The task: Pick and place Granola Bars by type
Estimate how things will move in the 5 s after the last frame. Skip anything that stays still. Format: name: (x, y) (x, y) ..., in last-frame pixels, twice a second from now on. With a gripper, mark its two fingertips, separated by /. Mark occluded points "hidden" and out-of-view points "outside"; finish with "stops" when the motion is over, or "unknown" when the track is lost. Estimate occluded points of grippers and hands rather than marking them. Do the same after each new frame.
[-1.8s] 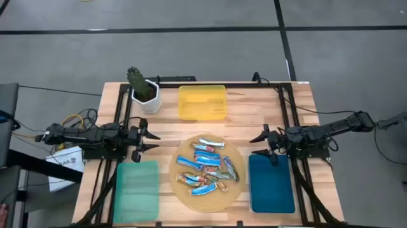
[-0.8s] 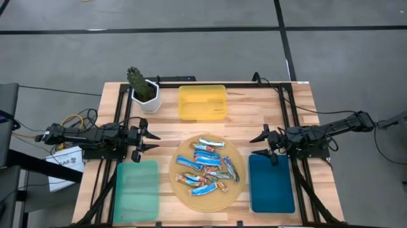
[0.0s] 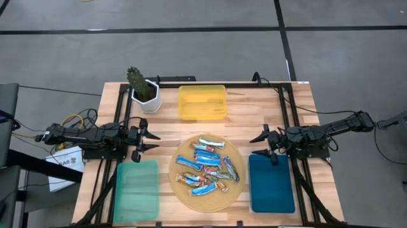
robot's left gripper: (161, 140)/(160, 146) (161, 140)/(160, 145) (161, 139)/(160, 143) (161, 134)/(161, 139) (176, 132)/(176, 138) (199, 143)/(198, 150) (206, 152)/(205, 158) (201, 148)/(199, 154) (198, 145)/(197, 150) (197, 140)/(196, 145) (194, 142)/(193, 147)

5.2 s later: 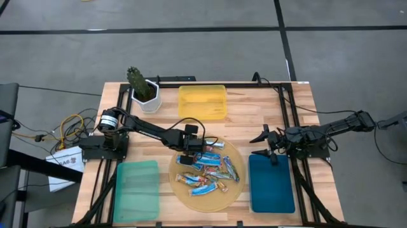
blue and red granola bar: (203, 148) (203, 148) (217, 146) (225, 139) (213, 141) (201, 143) (167, 146) (145, 147) (139, 152) (137, 158) (135, 165)
robot's left gripper: (195, 142)/(194, 147) (196, 144)/(195, 146) (212, 144)/(212, 145) (222, 139)/(222, 141) (222, 143)/(222, 145) (203, 143)/(203, 145) (167, 146)/(167, 148) (144, 148)/(143, 150) (139, 155)/(139, 156) (123, 167)/(123, 168) (126, 166)/(126, 168)

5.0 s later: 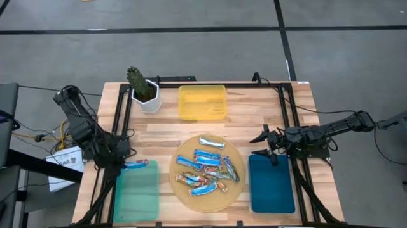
blue and red granola bar: (135, 165) (138, 167) (140, 169) (140, 171) (140, 173) stops
robot's left gripper: (126, 166)/(126, 168) (129, 167)/(129, 169) (132, 171)/(132, 172) (131, 172)/(131, 173) (131, 170)/(132, 175) (131, 177)/(131, 182) (134, 183)/(132, 188) (135, 185)/(130, 189) (141, 181)/(137, 186) (163, 178)/(161, 184) (193, 170)/(192, 176)

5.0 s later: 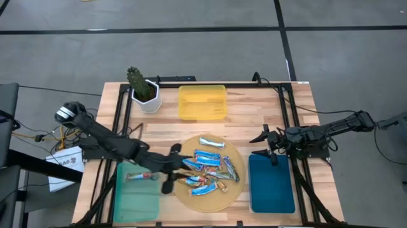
blue and red granola bar: (195, 177) (195, 177) (195, 177) (195, 177) (195, 177) (195, 178) (198, 178) (206, 179) (225, 175) (226, 171) (217, 166)
robot's left gripper: (193, 170)/(192, 176) (205, 166)/(204, 172) (195, 167)/(194, 173) (193, 174)/(192, 179) (192, 175)/(191, 180) (192, 178)/(192, 178) (195, 179)/(195, 179) (203, 180)/(203, 180) (221, 172)/(221, 172) (222, 169)/(222, 169) (218, 166)/(218, 166)

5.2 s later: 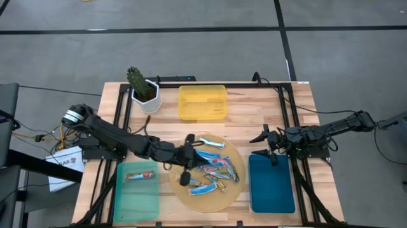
blue and red granola bar: (213, 163) (181, 161) (152, 156) (144, 161) (138, 167) (139, 170) (139, 173) (140, 177) (140, 181) (141, 184) (141, 185)
robot's left gripper: (209, 162)/(209, 162) (177, 160)/(177, 160) (151, 155)/(151, 155) (146, 158)/(146, 158) (135, 167)/(135, 167) (132, 170)/(132, 170) (133, 172)/(133, 172) (133, 178)/(133, 178) (137, 182)/(137, 182) (136, 181)/(137, 183) (139, 185)/(139, 188)

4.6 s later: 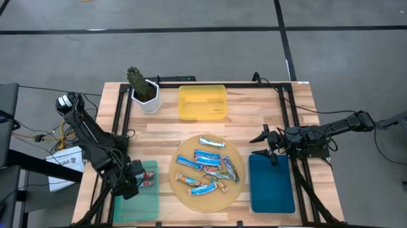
robot's left gripper: (136, 181)/(137, 184) (140, 186)/(140, 190) (152, 181)/(149, 186) (158, 175)/(156, 179) (186, 172)/(185, 177) (213, 175)/(212, 180) (220, 173)/(219, 177) (217, 174)/(217, 179) (217, 168)/(217, 172) stops

